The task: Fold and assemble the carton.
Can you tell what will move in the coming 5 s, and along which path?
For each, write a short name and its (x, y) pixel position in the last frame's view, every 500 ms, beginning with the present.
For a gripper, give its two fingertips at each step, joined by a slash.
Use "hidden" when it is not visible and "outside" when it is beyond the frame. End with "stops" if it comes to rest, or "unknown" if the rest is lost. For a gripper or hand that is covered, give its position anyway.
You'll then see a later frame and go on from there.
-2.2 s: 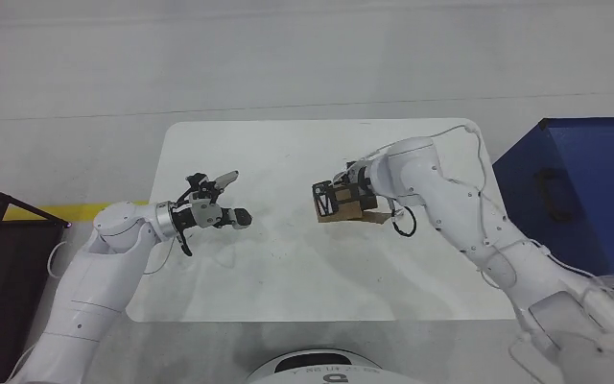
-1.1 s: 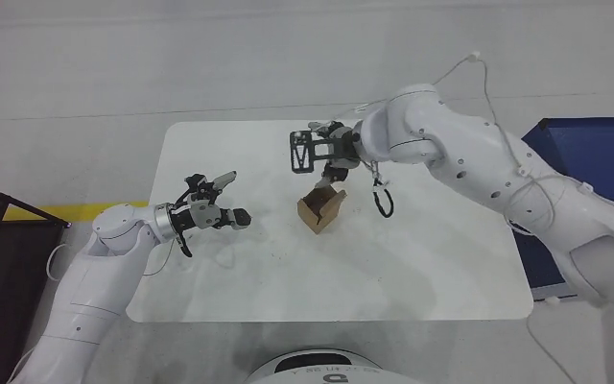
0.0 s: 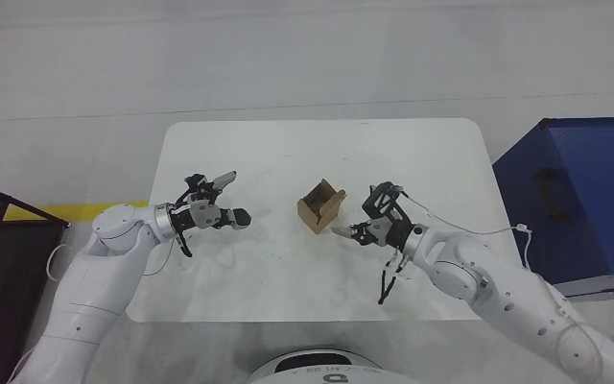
brown cardboard carton: (319, 206) (315, 204) (311, 201) (308, 200) (309, 199) (315, 192) (321, 188) (325, 189) (343, 194) (351, 197) (351, 197)
robot's left gripper: (251, 219)/(235, 172) (251, 219)/(235, 172) (251, 219)/(235, 172) (251, 219)/(235, 172) (262, 214)/(254, 169) (257, 205)/(254, 162) (275, 180)/(287, 154) (297, 182)/(323, 175) (335, 215)/(358, 216) (267, 185)/(273, 171) (244, 185)/(243, 174)
robot's right gripper: (330, 233)/(365, 191) (317, 230)/(353, 198) (316, 213)/(343, 193) (327, 214)/(352, 191) (317, 216)/(349, 184) (341, 181)/(375, 163) (352, 194)/(391, 171) (369, 204)/(412, 178) (376, 205)/(417, 175) (331, 236)/(349, 198) (319, 221)/(336, 192)

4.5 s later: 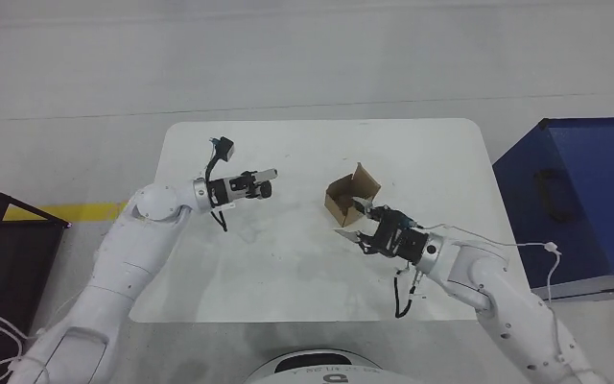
brown cardboard carton: (351, 197) (351, 197) (342, 205) (331, 212) (331, 211) (336, 212) (340, 220) (346, 222) (355, 222) (358, 222) (363, 227)
robot's left gripper: (271, 185)/(277, 172) (244, 185)/(242, 174) stops
robot's right gripper: (334, 235)/(352, 197) (320, 220)/(337, 191) (322, 219)/(335, 197) (314, 234)/(314, 234) (320, 249)/(324, 216) (316, 250)/(320, 222) (325, 242)/(325, 241) (333, 244)/(333, 239) (338, 256)/(342, 228) (340, 250)/(346, 219) (353, 256)/(361, 226)

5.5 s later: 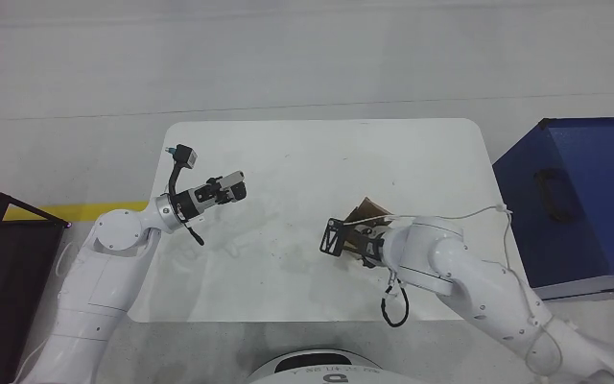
brown cardboard carton: (364, 228) (364, 228) (361, 227) (366, 228) (359, 226) (358, 226) (358, 227) (357, 228) (355, 226) (352, 223) (349, 216)
robot's right gripper: (355, 257)/(363, 229) (356, 257)/(362, 229) (352, 256)/(357, 233) (349, 257)/(353, 237) (340, 254)/(343, 231) (330, 231)/(339, 201) (331, 237)/(363, 177) (374, 247)/(418, 206) (367, 282)/(390, 258) (346, 249)/(365, 237) (349, 229)/(369, 220)

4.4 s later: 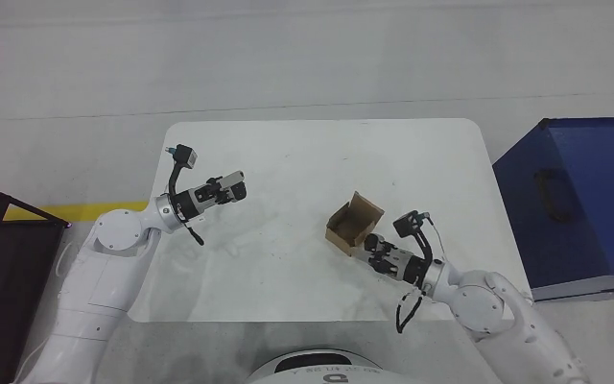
brown cardboard carton: (353, 225) (349, 217) (345, 211) (338, 209) (339, 208) (337, 204) (336, 204) (349, 207) (350, 207) (334, 211) (323, 213)
robot's left gripper: (244, 185)/(243, 174) (244, 185)/(243, 174) (244, 185)/(243, 174) (244, 185)/(243, 174) (244, 185)/(243, 174) (244, 185)/(243, 174) (244, 185)/(243, 174) (244, 185)/(243, 174) (244, 186)/(243, 175) (257, 209)/(275, 197) (264, 209)/(287, 199)
robot's right gripper: (349, 252)/(365, 241) (351, 231)/(372, 221) (348, 220)/(363, 213) (353, 200)/(353, 200) (346, 203)/(347, 203) (345, 196)/(345, 196) (350, 198)/(351, 197) (363, 210)/(364, 209) (349, 208)/(376, 196) (333, 230)/(347, 217) (342, 235)/(358, 213)

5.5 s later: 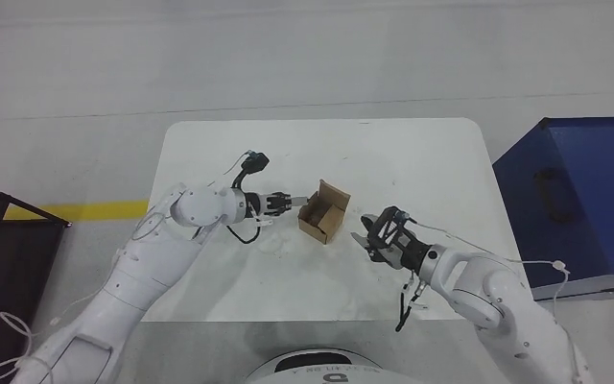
brown cardboard carton: (323, 213) (324, 206) (326, 201) (328, 201) (328, 201) (328, 199) (329, 197) (330, 194) (309, 224) stops
robot's left gripper: (278, 205)/(309, 201) (296, 208)/(321, 206) (298, 199)/(318, 198) (271, 190)/(297, 184) (251, 194)/(278, 183) (244, 195)/(269, 184) (240, 196)/(263, 183) (238, 196)/(259, 182) (236, 195)/(257, 181) stops
robot's right gripper: (348, 238)/(362, 219) (355, 241)/(369, 221) (349, 252)/(362, 222) (326, 232)/(333, 207) (313, 228)/(319, 207) (311, 228)/(319, 203) (310, 229)/(319, 202) (309, 243)/(323, 194) (303, 256)/(307, 229) (303, 270)/(303, 218) (303, 266)/(307, 232)

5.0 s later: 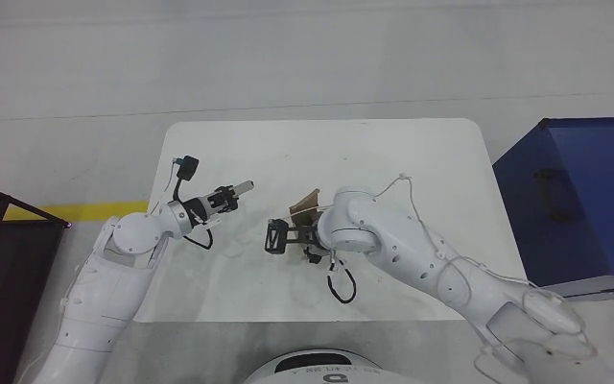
brown cardboard carton: (308, 221) (307, 224) (296, 225) (278, 223) (275, 221) (282, 221) (287, 221) (296, 222) (306, 226) (306, 223) (306, 219)
robot's left gripper: (234, 198)/(253, 183) (232, 198)/(252, 183) (232, 197)/(252, 183) (233, 200)/(254, 187) (249, 215)/(270, 205) (256, 210)/(278, 199) (259, 217)/(271, 214) (271, 214)/(284, 213) (279, 217)/(295, 216) (288, 222)/(299, 222) (293, 220)/(294, 220)
robot's right gripper: (303, 266)/(307, 232) (306, 262)/(309, 242) (296, 256)/(303, 226) (301, 250)/(318, 205) (316, 240)/(331, 211) (326, 231)/(339, 209) (318, 232)/(330, 210) (325, 232)/(337, 212) (321, 235)/(331, 221) (320, 237)/(331, 222) (325, 235)/(339, 211)

